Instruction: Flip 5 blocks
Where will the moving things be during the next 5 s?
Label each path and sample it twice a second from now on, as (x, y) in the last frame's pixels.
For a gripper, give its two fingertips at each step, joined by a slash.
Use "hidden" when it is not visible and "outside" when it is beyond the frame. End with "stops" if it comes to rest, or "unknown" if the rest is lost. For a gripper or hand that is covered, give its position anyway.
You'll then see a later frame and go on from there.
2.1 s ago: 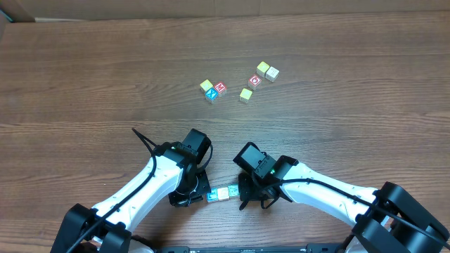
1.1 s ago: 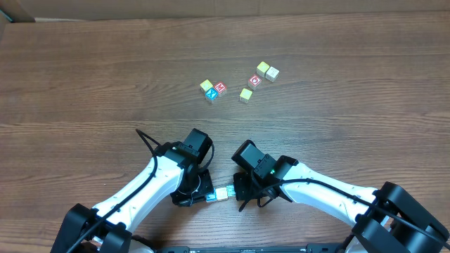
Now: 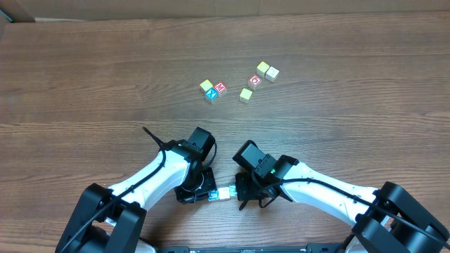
blue letter block: (213, 195) (216, 189) (217, 183) (217, 179) (218, 175) stops
pale yellow block: (224, 193) (226, 190) (227, 186) (226, 183) (226, 180) stops
robot's left gripper: (205, 196)/(205, 196) (208, 191)/(208, 191) (210, 181)/(210, 181) (211, 170)/(211, 170) (212, 169)/(212, 169) (211, 170)/(211, 170) (211, 170)/(211, 170) (211, 171)/(211, 171) (212, 170)/(212, 170) (212, 168)/(212, 168) (212, 165)/(212, 165)

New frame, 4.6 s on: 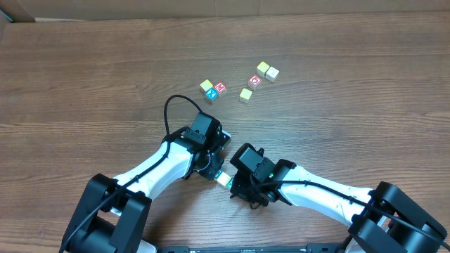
robot's left gripper: (212, 166)/(212, 166) (212, 165)/(212, 165) (214, 163)/(214, 163) (215, 161)/(215, 161) (216, 160)/(216, 160) (215, 160)/(215, 160) (215, 159)/(215, 159) (215, 159)/(215, 159) (213, 157)/(213, 157) (211, 155)/(211, 155) (210, 157)/(210, 157)
robot's right gripper: (237, 193)/(237, 193) (236, 195)/(236, 195) (235, 195)/(235, 195) (234, 197)/(234, 197) (234, 197)/(234, 197) (234, 197)/(234, 197) (234, 197)/(234, 197) (230, 200)/(230, 200) (235, 203)/(235, 203) (236, 201)/(236, 201) (237, 194)/(237, 194)

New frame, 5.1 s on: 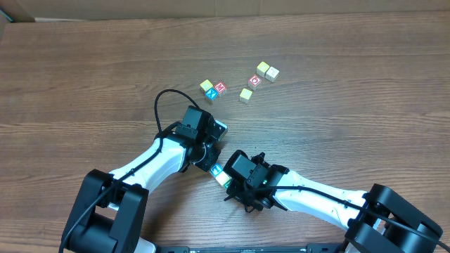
robot's right gripper: (237, 194)/(237, 194) (237, 193)/(237, 193) (237, 193)/(237, 193) (236, 192)/(236, 192) (233, 194)/(233, 194) (230, 194)/(230, 194) (230, 194)/(230, 194) (227, 196)/(227, 196) (225, 198)/(225, 198) stops

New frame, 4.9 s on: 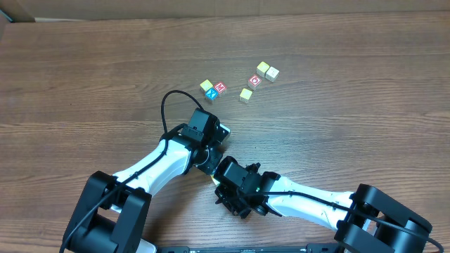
robot's left gripper: (211, 160)/(211, 160) (212, 159)/(212, 159) (214, 159)/(214, 159) (216, 159)/(216, 159) (217, 159)/(217, 159) (218, 158)/(218, 158) (222, 158)/(222, 158) stops
robot's right gripper: (222, 199)/(222, 199) (222, 199)/(222, 199) (222, 199)/(222, 199) (221, 199)/(221, 199) (221, 200)/(221, 200) (220, 201)/(220, 201) (218, 204)/(218, 204) (217, 204)/(217, 204) stops

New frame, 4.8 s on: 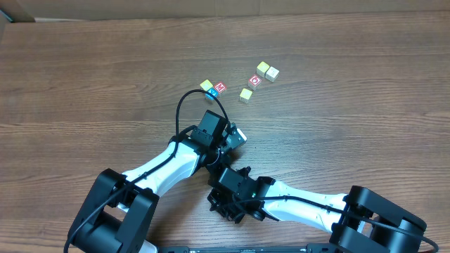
robot's right gripper: (214, 204)/(214, 204) (215, 205)/(215, 205) (216, 205)/(216, 205) (216, 205)/(216, 205) (217, 206)/(217, 206) (217, 206)/(217, 206) (216, 206)/(216, 206) (216, 207)/(216, 207) (214, 212)/(214, 212) (212, 219)/(212, 219) (212, 219)/(212, 219)

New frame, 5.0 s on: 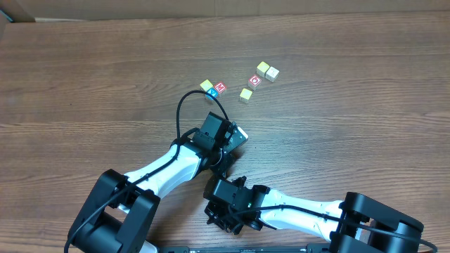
robot's left gripper: (225, 156)/(226, 156) (205, 142)/(205, 142) (193, 138)/(193, 138) (189, 136)/(189, 136) (162, 128)/(162, 128) (135, 99)/(135, 99) (86, 99)/(92, 97) (90, 201)/(105, 202) (72, 218)/(125, 220) stops
robot's right gripper: (212, 219)/(212, 219) (213, 220)/(214, 220) (220, 225)/(220, 225) (242, 206)/(242, 206) (268, 176)/(268, 176) (287, 126)/(287, 126) (292, 96)/(301, 95) (327, 130)/(357, 122) (325, 146)/(371, 133) (326, 152)/(372, 139) (326, 153)/(372, 139)

